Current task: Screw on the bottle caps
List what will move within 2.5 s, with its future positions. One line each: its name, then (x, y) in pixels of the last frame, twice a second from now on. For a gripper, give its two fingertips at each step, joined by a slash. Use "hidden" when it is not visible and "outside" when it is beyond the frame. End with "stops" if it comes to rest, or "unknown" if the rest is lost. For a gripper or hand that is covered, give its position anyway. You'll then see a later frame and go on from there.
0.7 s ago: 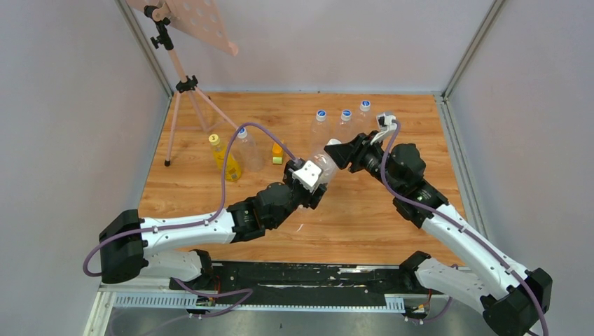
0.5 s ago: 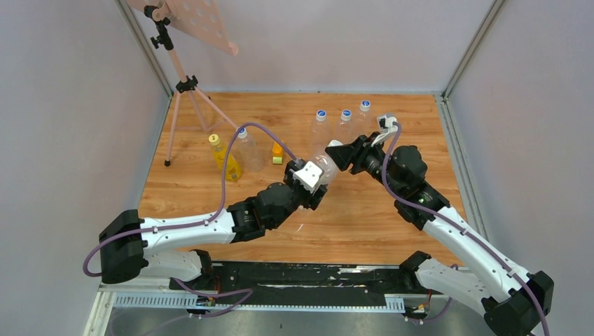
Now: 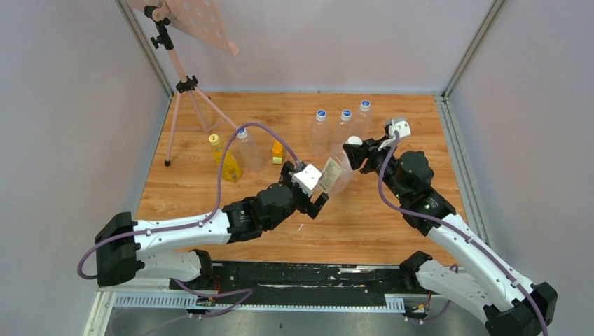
large clear bottle with white cap: (338, 170) (348, 173) (358, 176) (362, 178) stops
robot's left gripper: (304, 173)/(326, 192) (274, 167)/(299, 181) (270, 166)/(295, 180) (267, 166)/(293, 180) (228, 154)/(259, 163) (165, 167)/(195, 172)
robot's right gripper: (345, 145)/(356, 142) (358, 154)/(371, 150) (359, 156)/(372, 153) (354, 158)/(383, 152) (398, 151)/(429, 153) (434, 169)/(465, 173)

